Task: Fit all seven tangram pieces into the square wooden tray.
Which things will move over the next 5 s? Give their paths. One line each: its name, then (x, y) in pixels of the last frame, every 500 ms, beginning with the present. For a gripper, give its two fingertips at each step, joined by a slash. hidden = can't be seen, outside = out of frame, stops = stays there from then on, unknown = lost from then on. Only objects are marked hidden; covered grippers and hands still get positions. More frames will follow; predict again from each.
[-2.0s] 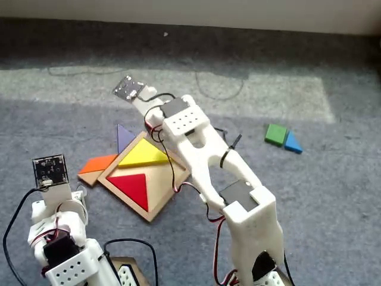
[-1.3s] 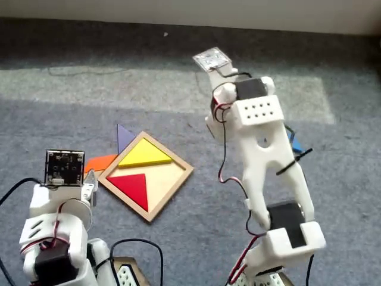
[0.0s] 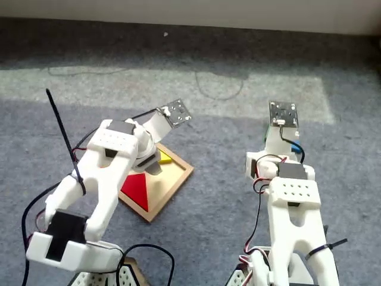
square wooden tray: (146, 176) (148, 173) (145, 166) stops
large red triangle: (133, 188) (136, 186) (138, 181) stops
large yellow triangle: (144, 155) (146, 152) (137, 145) (125, 145) (125, 145) (125, 145) (125, 145) (135, 153) (135, 155) (133, 156) (130, 157)
left gripper: (158, 173)/(142, 154) (160, 164)/(142, 149) (137, 129)/(130, 125) (119, 147)/(111, 139) (110, 147)/(103, 141) (101, 147)/(96, 143) (105, 150)/(99, 146) (132, 133)/(127, 130) (136, 138)/(131, 134) (135, 147)/(129, 143) (133, 157)/(128, 152)

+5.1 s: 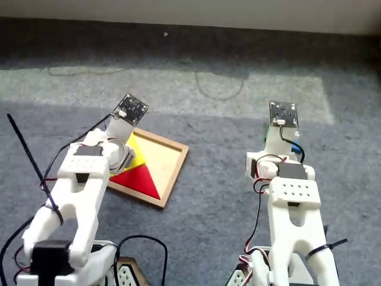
orange parallelogram: hidden (96, 163) (96, 163) (96, 163) (96, 163) (93, 160) (88, 160) (85, 162) (85, 160) (97, 143) (119, 147)
left gripper: (133, 159)/(127, 154) (117, 142)/(112, 138) (105, 161)/(96, 147) (105, 160)/(93, 145) (108, 163)/(93, 150) (107, 161)/(92, 149) (97, 158)/(85, 150) (92, 170)/(78, 154) (90, 170)/(79, 155) (102, 154)/(93, 140) (119, 154)/(110, 140)

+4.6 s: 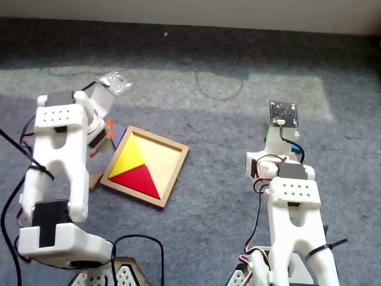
orange parallelogram: (100, 139) (123, 149) (146, 158) (165, 167) (165, 170) (166, 171) (166, 172) (163, 177) stops
left gripper: (105, 150)/(96, 136) (122, 155)/(114, 141) (139, 160)/(132, 146) (153, 165)/(147, 151) (156, 168)/(150, 158) (160, 171)/(153, 162) (163, 174)/(157, 165) (163, 183)/(157, 175) (143, 170)/(137, 163) (122, 166)/(113, 155) (103, 186)/(90, 168)

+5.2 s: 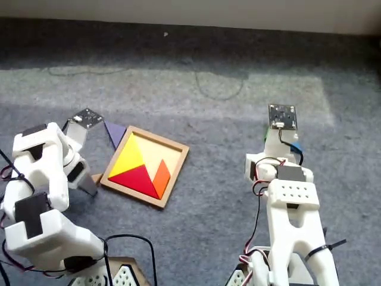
small tan triangle: (90, 181) (92, 175) (92, 166) (111, 160) (133, 168) (135, 171) (135, 172) (138, 171) (148, 171) (152, 170) (152, 171)
left gripper: (95, 194)/(80, 173) (93, 189)/(83, 171) (92, 179)/(85, 163) (109, 173)/(104, 156) (127, 178)/(125, 161) (131, 180)/(128, 160) (123, 173)/(118, 163) (121, 185)/(116, 179) (139, 172)/(134, 167) (145, 165)/(141, 160) (150, 169)/(145, 165)

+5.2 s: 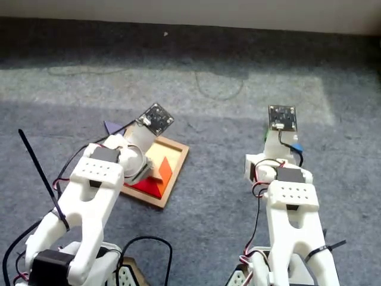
small tan triangle: (152, 171) (153, 171) (152, 172) (152, 172) (155, 168) (157, 164) (155, 163) (155, 165) (154, 168) (154, 168) hidden
left gripper: (151, 171)/(146, 166) (154, 161)/(149, 157) (152, 163)/(147, 158) (151, 181)/(146, 176) (153, 175)/(148, 171) (155, 168)/(151, 164) (157, 164)/(153, 161) (158, 170)/(153, 165) (159, 172)/(154, 168) (160, 172)/(155, 168) (159, 189)/(154, 185)

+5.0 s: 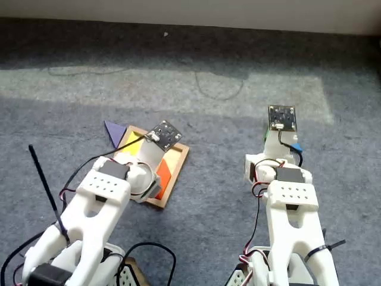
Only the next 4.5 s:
green square: (276, 135) (276, 135) (276, 135) (276, 135) (276, 135) (276, 136) (277, 141) (279, 146) (279, 147) (277, 150)
left gripper: (159, 189)/(154, 185) (139, 184)/(135, 180) (119, 178)/(115, 175) stops
right gripper: (265, 155)/(273, 154) (265, 155)/(274, 153) (266, 154)/(274, 153) (263, 140)/(279, 136) (261, 133)/(282, 127) (263, 136)/(285, 129) (265, 138)/(288, 131) (266, 140)/(291, 135) (266, 150)/(297, 146) (261, 154)/(290, 150)

